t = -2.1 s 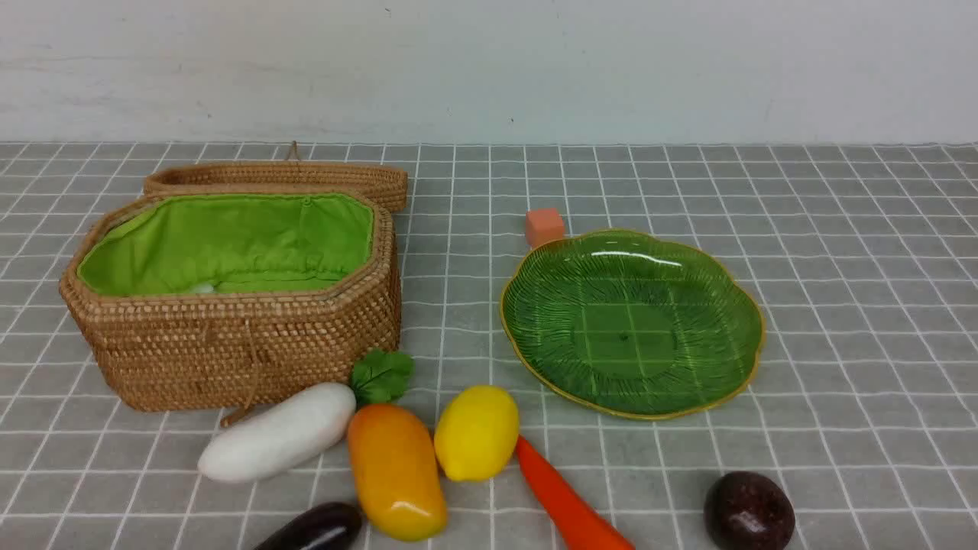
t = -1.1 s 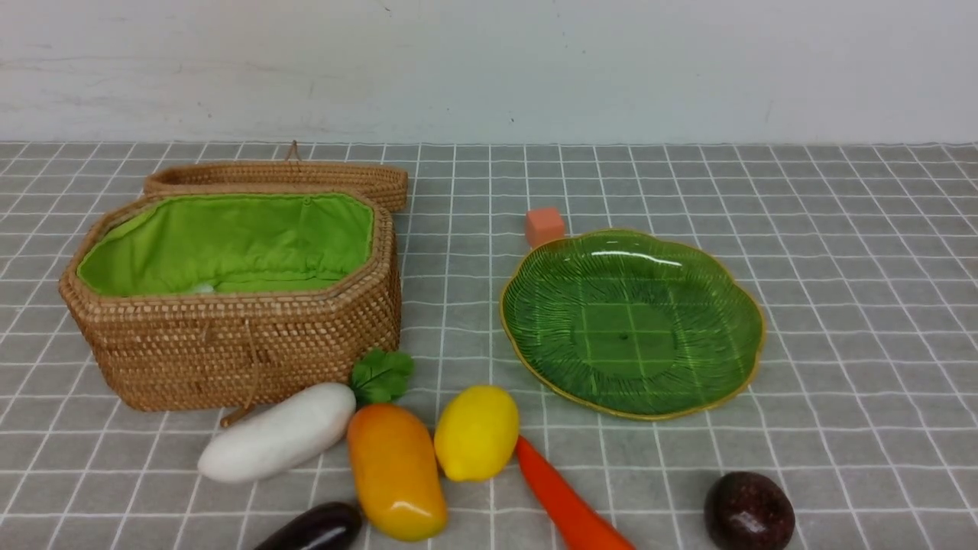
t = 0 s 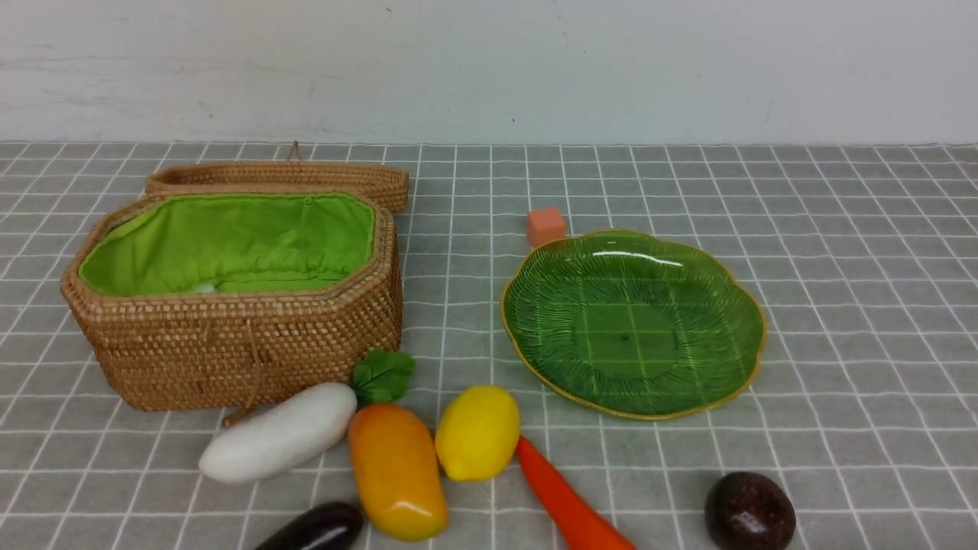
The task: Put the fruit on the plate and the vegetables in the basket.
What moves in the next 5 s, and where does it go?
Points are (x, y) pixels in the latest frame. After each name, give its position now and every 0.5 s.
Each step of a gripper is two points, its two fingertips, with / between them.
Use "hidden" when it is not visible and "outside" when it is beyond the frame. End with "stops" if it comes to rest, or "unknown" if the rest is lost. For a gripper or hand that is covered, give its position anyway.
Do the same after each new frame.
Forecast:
purple eggplant: (298, 541) (298, 541) (296, 542) (257, 501) (145, 322) (243, 305) hidden hidden (283, 298) hidden (283, 298)
white radish with green leaves: (290, 426) (290, 426) (290, 426) (290, 426) (290, 426) (290, 426) (290, 426) (291, 431) (261, 385) (221, 253) (224, 219)
robot's left gripper: outside outside/(37, 224) (239, 499)/(297, 538) outside (117, 221)/(159, 254) (212, 189)/(256, 227) (191, 314)/(235, 365) (289, 394)/(327, 444) (272, 425)/(299, 470) (204, 130)/(235, 192) (202, 202)/(240, 263)

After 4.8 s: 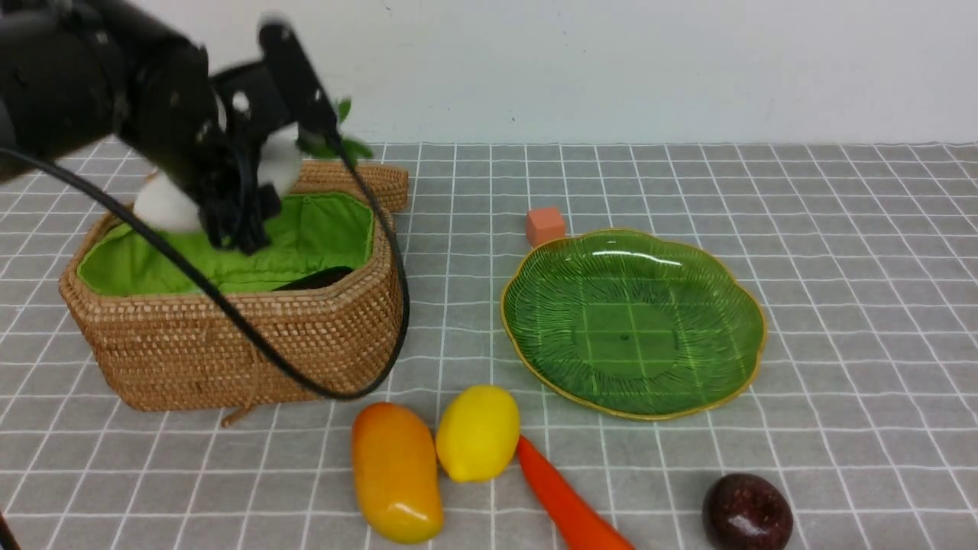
white radish with green leaves: (229, 177) (217, 281) (217, 281) hidden (217, 281) (217, 281) hidden (217, 281) hidden (217, 281) hidden
orange mango: (397, 472) (397, 472) (397, 472) (382, 474) (355, 373) (570, 244) (613, 327) (579, 322) (584, 302) (587, 309) (577, 320)
yellow lemon: (477, 432) (477, 432) (477, 432) (500, 432) (491, 437) (486, 435) (486, 435) (486, 435) (484, 432) (498, 365) (633, 314)
robot's left gripper: (227, 159)/(256, 216) (205, 204)/(275, 241) (308, 401)/(385, 392) (341, 463)/(409, 450) (317, 339)/(396, 333) (543, 225)/(610, 215) (583, 303)/(658, 288) (442, 237)/(526, 241) (449, 422)/(519, 415) (463, 360)/(533, 352) (595, 268)/(657, 241)

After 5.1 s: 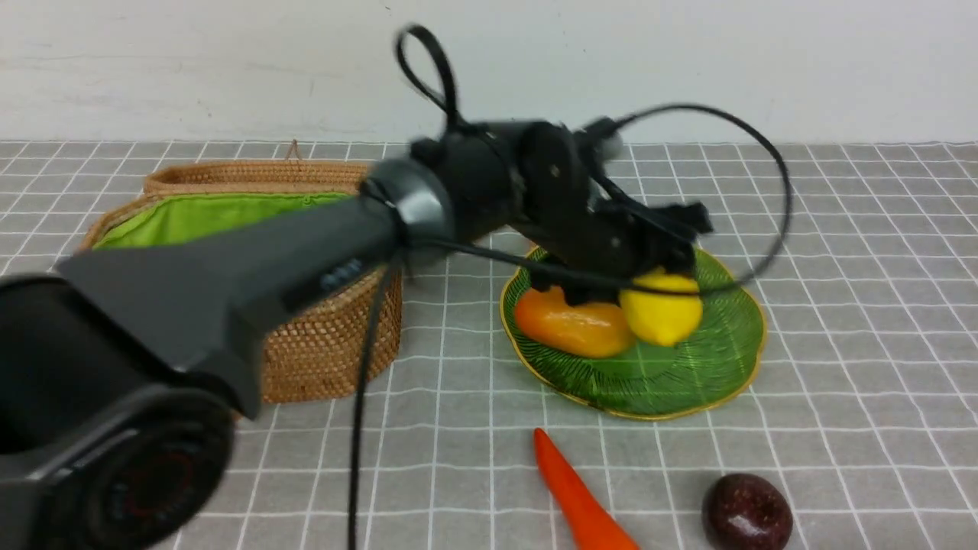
orange mango: (575, 322) (580, 312) stops
yellow lemon: (660, 304) (701, 347) (678, 339) (686, 339) (692, 353) stops
robot's left gripper: (625, 289)/(688, 267) (617, 316)/(697, 310) (385, 193)/(472, 209) (174, 454)/(179, 454) (167, 544)/(167, 544) (167, 521)/(167, 521) outside outside stops

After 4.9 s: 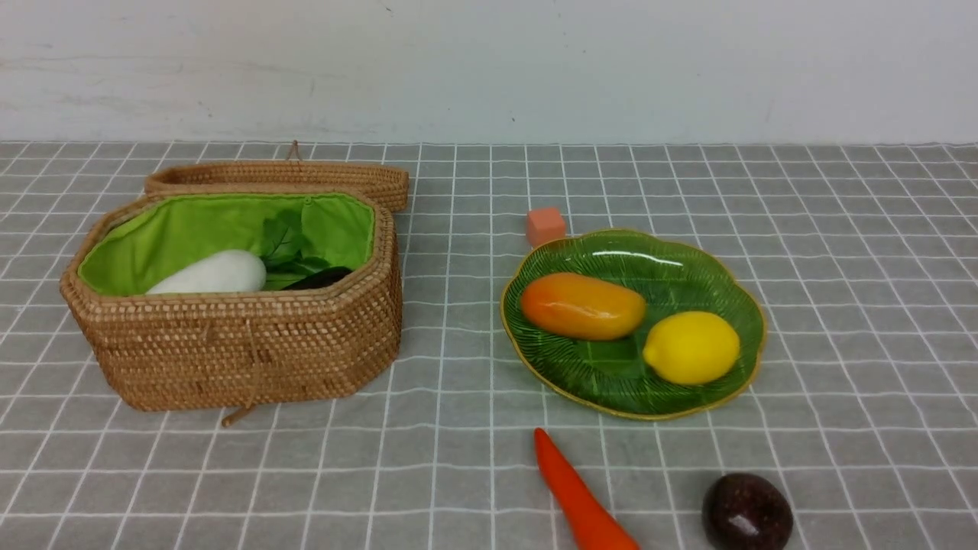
dark purple round fruit: (749, 513) (749, 513) (749, 513) (746, 516) (733, 295) (668, 266) (646, 283) hidden (653, 284) stops
orange carrot with green leaves: (590, 518) (590, 518) (590, 518) (590, 518) (590, 518) (590, 518) (590, 518) (574, 495) (468, 339) (297, 97) (262, 183)
robot's right gripper: outside outside (732, 471)/(804, 456) (703, 527)/(770, 515) (695, 245)/(760, 247) (643, 255)/(707, 258) (648, 285)/(713, 276) (561, 548)/(612, 515) (415, 325)/(448, 305) (268, 110)/(313, 94) (261, 230)/(296, 189)

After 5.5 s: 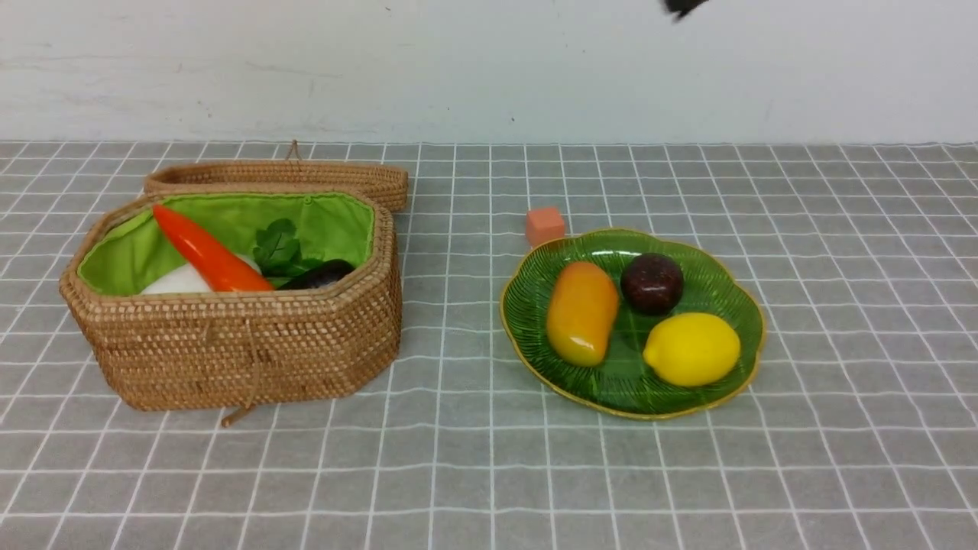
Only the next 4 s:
robot's right gripper: outside (833, 262)/(833, 262) (911, 265)/(912, 264) outside outside stops

